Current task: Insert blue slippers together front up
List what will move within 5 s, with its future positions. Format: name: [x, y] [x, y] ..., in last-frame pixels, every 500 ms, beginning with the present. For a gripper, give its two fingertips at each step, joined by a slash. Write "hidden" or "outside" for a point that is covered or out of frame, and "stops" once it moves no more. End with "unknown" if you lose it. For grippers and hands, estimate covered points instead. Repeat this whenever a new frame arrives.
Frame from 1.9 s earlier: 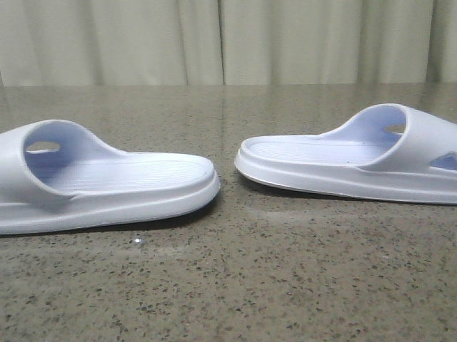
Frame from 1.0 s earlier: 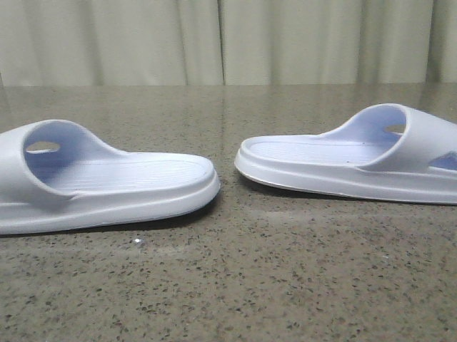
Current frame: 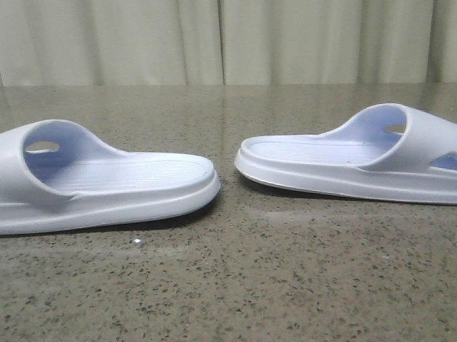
pale blue slipper: [93, 182] [93, 182] [93, 182] [93, 182] [93, 182] [93, 182] [93, 182] [93, 182] [96, 177] [95, 162] [94, 135]

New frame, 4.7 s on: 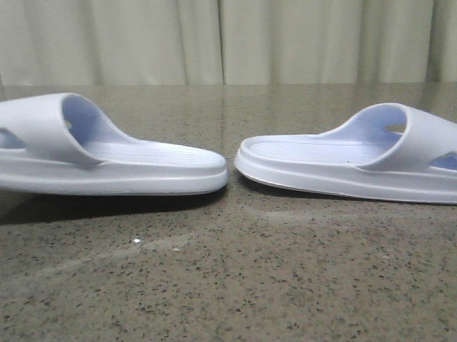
pale blue slipper: [94, 155] [95, 124] [96, 93] [96, 94] [96, 94] [97, 94] [97, 95] [101, 96] [103, 86] [118, 74] [127, 72]
pale blue slipper: [360, 159] [360, 159] [360, 159] [359, 159] [357, 159] [355, 156] [351, 151] [364, 95] [331, 28] [287, 19] [259, 21]

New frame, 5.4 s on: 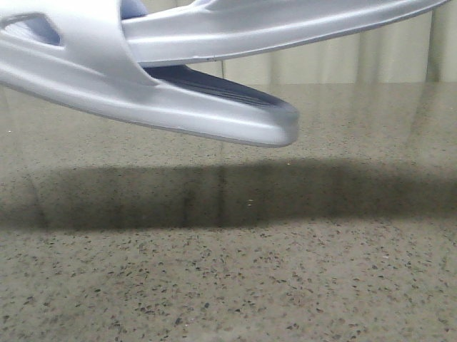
pale blue slipper: [125, 79] [147, 38] [171, 34] [158, 43] [149, 48] [185, 28] [175, 45] [154, 110] [160, 140] [163, 160] [163, 167]
pale blue slipper: [257, 23] [232, 2] hidden [235, 5] [261, 16] hidden hidden [286, 72] [283, 104] [279, 126] [277, 128]
left gripper: outside outside outside outside outside outside outside [35, 61]/[18, 93] [51, 102]/[33, 131] [67, 107]/[35, 160] [58, 115]/[21, 178]

